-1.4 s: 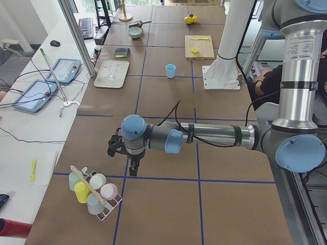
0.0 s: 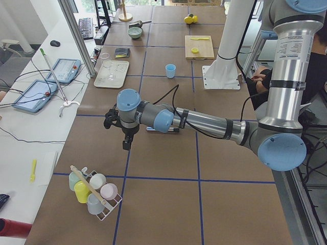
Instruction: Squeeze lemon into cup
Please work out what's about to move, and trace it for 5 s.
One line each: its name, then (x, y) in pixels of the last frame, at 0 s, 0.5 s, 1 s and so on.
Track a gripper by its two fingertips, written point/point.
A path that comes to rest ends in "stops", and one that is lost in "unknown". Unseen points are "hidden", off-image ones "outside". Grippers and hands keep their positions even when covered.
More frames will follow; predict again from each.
robot's left gripper: (129, 148)/(134, 132) (130, 133)/(135, 119) (131, 127)/(135, 113) (133, 123)/(136, 109) stops
robot's right gripper: (156, 1)/outside (156, 9)/(157, 5) (162, 22)/(163, 18) (169, 32)/(170, 28) (182, 43)/(182, 39) (190, 50)/(189, 45) (193, 52)/(192, 47) (195, 54)/(194, 48) stops

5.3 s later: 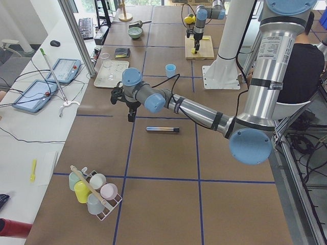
yellow lemon slice: (195, 50) (195, 48) (195, 47) (195, 45) (187, 44) (181, 50) (174, 56) (168, 62) (170, 64) hidden hidden
robot's right gripper: (196, 54)/(195, 50) (196, 52)/(195, 49) (196, 50)/(195, 48) (196, 49)/(195, 46) (189, 47)/(189, 44) (173, 53)/(174, 50) (166, 62)/(167, 58) (169, 66)/(171, 62) (171, 67)/(173, 63) (171, 66)/(173, 60) (164, 56)/(167, 50)

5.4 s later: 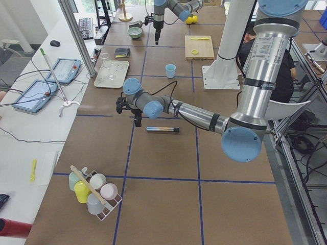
steel muddler with black tip: (162, 130) (162, 130) (162, 130) (162, 130) (162, 130) (158, 122) (150, 108) (143, 94) (140, 76) (138, 59) (141, 51)
robot's left gripper: (139, 126)/(141, 113) (148, 129)/(149, 117) (156, 134)/(157, 122) (157, 136)/(159, 124) (158, 135)/(159, 127) (158, 131)/(158, 127) (149, 117)/(150, 114) (138, 94)/(139, 92) (133, 74)/(135, 71) (132, 57)/(134, 54) (135, 49)/(138, 46)
robot's right gripper: (157, 46)/(159, 39) (153, 33)/(154, 27) (153, 23)/(153, 18) (153, 20)/(153, 15) (152, 19)/(153, 14) (152, 19)/(153, 14) (153, 17)/(153, 12) (153, 15)/(154, 11) (154, 10)/(155, 6) (159, 3)/outside (163, 0)/outside

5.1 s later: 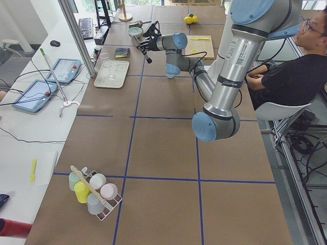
steel muddler with black tip: (142, 49) (151, 47) (161, 46) (166, 48) (167, 52) (167, 55) (167, 58) (167, 60) (168, 58) (168, 53) (166, 53)
robot's left gripper: (137, 48)/(139, 45) (147, 42)/(150, 39) (160, 41)/(162, 39) (163, 46)/(165, 44) (163, 50)/(165, 48) (163, 53)/(165, 51) (163, 56)/(165, 54) (163, 57)/(166, 55) (166, 58)/(168, 56) (166, 52)/(168, 50) (161, 43)/(163, 41)

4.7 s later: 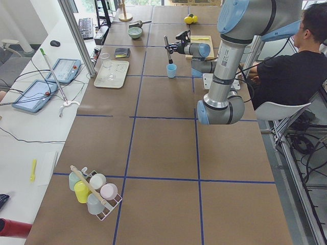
steel muddler with black tip: (169, 51) (164, 55) (159, 60) (157, 68) (156, 86) (158, 110) (160, 127) (161, 135) (163, 143) stops
robot's left gripper: (165, 48)/(167, 46) (156, 41)/(158, 40) (151, 54)/(154, 52) (153, 68)/(155, 65) (151, 87)/(152, 84) (153, 115)/(153, 112) (155, 133)/(155, 130) (157, 142)/(158, 139) (158, 147)/(159, 143) (156, 146)/(158, 139) (145, 136)/(146, 125)

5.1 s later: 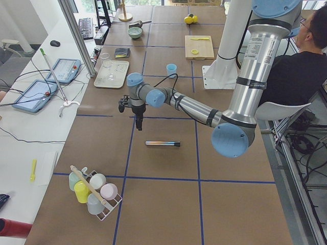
robot's left gripper: (140, 130)/(142, 119) (125, 119)/(126, 107) (119, 142)/(124, 127) (128, 166)/(136, 150) (130, 170)/(138, 153) (131, 170)/(138, 154) (133, 172)/(139, 155) (139, 175)/(143, 157) (141, 177)/(145, 159) stops

